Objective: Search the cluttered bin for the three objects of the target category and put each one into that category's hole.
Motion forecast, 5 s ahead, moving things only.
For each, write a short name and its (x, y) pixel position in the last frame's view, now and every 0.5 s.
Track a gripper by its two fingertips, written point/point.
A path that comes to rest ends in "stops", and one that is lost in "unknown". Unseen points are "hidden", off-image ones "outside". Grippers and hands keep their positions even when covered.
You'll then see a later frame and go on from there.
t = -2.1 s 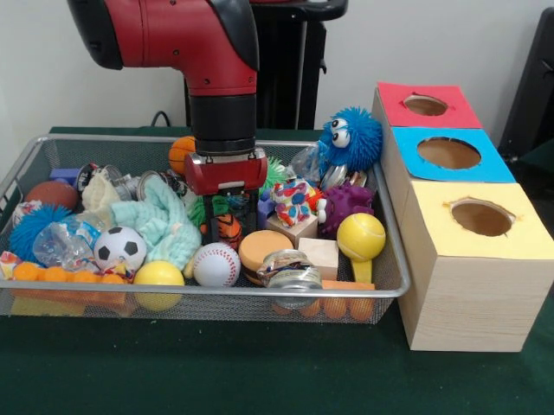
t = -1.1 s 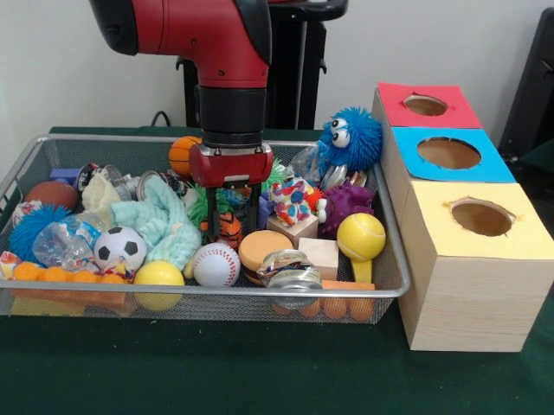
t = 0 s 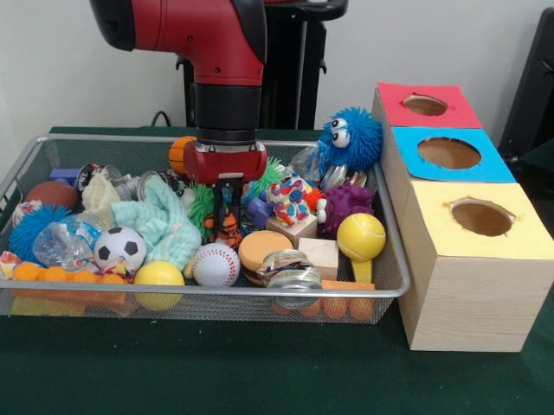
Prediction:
small plush tiger: (224, 231) (210, 212) (202, 183) (218, 143) (278, 92) (327, 73) (351, 62) (363, 56) (371, 59) (381, 70) (396, 81)
gripper: (224, 231)/(223, 231) (209, 210)/(209, 210) (198, 177)/(197, 177) (218, 131)/(217, 131) (276, 86)/(275, 86) (340, 65)/(339, 64) (357, 53)/(356, 53) (365, 48)/(364, 48) (373, 53)/(372, 53) (381, 66)/(380, 66) (398, 77)/(397, 77)

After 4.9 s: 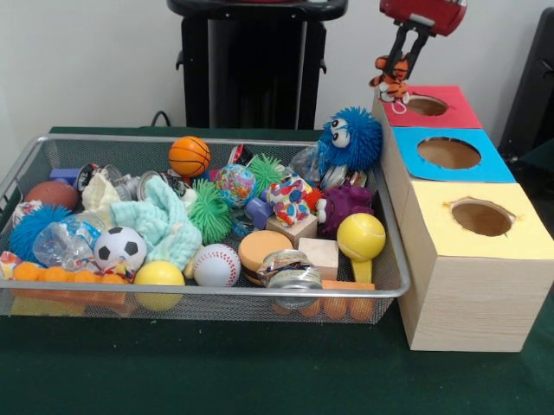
small plush tiger: (391, 80) (419, 86) (438, 89) (428, 90) (404, 86) (395, 83) (398, 83) (405, 82) (408, 84) (411, 87) (416, 89)
gripper: (394, 76)/(393, 75) (423, 81)/(422, 81) (449, 83)/(448, 83) (431, 83)/(431, 83) (400, 79)/(400, 79) (393, 79)/(392, 78) (399, 78)/(398, 77) (406, 78)/(406, 77) (409, 81)/(408, 81) (413, 83)/(412, 83) (416, 84)/(415, 84)

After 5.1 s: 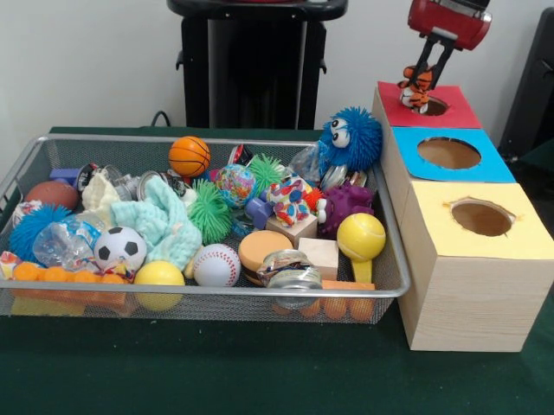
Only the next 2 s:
small plush tiger: (416, 89) (422, 90) (430, 90) (432, 91) (425, 96)
gripper: (416, 84)/(416, 84) (420, 84)/(420, 84) (430, 83)/(429, 83) (434, 83)/(434, 82) (447, 87)/(421, 78)

